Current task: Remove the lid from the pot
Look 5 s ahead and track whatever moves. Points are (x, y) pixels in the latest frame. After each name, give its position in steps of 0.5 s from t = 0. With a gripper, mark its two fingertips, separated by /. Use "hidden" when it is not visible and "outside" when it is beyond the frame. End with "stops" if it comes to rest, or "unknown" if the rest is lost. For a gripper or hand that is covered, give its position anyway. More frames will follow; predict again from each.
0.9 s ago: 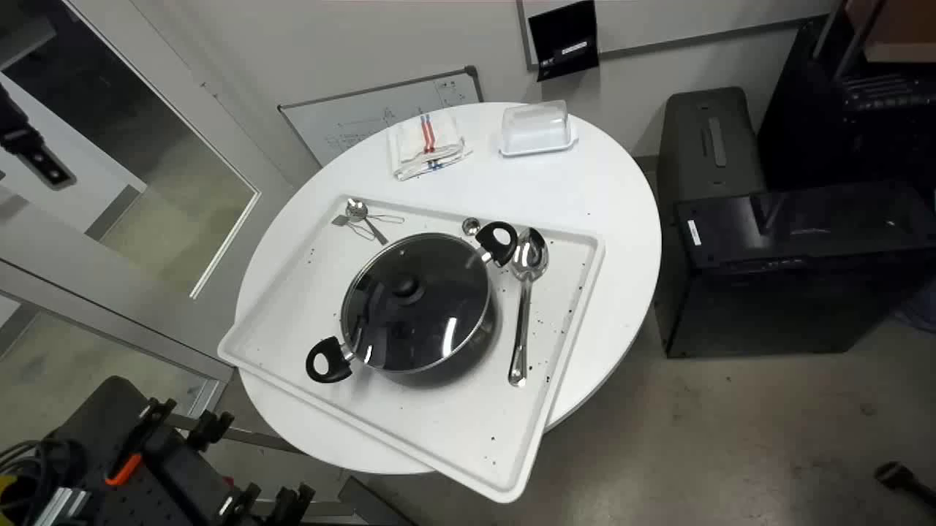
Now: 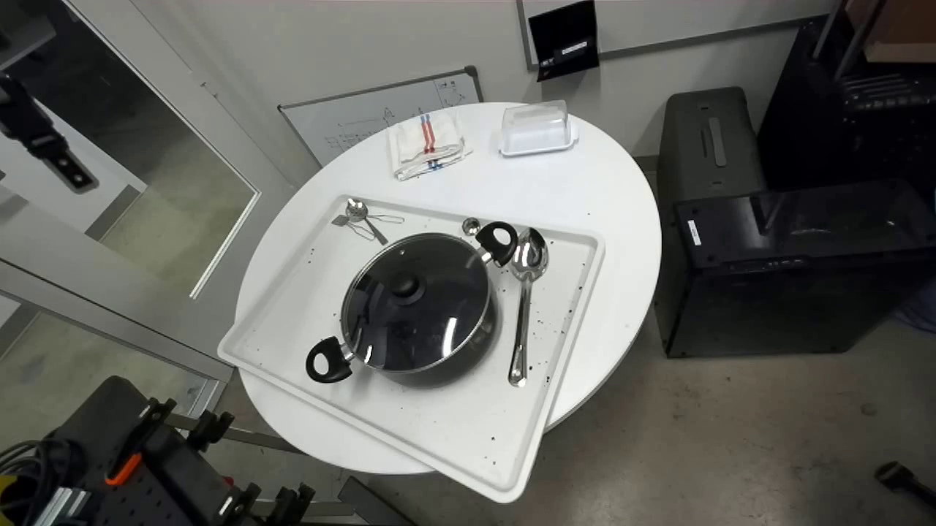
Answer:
glass pot lid with black knob: (415, 301) (415, 301) (415, 301) (415, 301) (415, 301) (415, 301) (415, 301) (415, 301) (415, 301) (405, 291) (392, 279)
gripper: (94, 189)/(79, 174) (191, 201)/(163, 182) (276, 241)/(241, 218) (343, 275)/(308, 249) (385, 285)/(351, 259) (410, 291)/(376, 265) (418, 296)/(385, 271) (418, 296)/(392, 277) (417, 294)/(399, 281) (415, 287)/(397, 274) (399, 269)/(380, 258)

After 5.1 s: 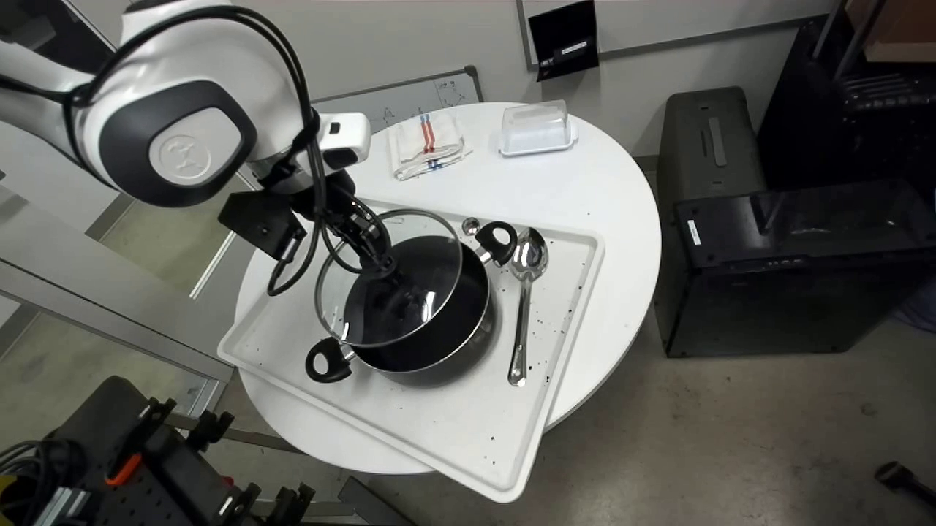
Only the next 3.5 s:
glass pot lid with black knob: (389, 276) (347, 274) (311, 273) (301, 278) (320, 287) (333, 296) stops
gripper: (391, 267)/(371, 257) (348, 261)/(329, 257) (304, 257)/(286, 258) (298, 261)/(280, 264) (322, 272)/(304, 273) (333, 286)/(315, 286) (334, 284)/(309, 284) (316, 273)/(278, 275)

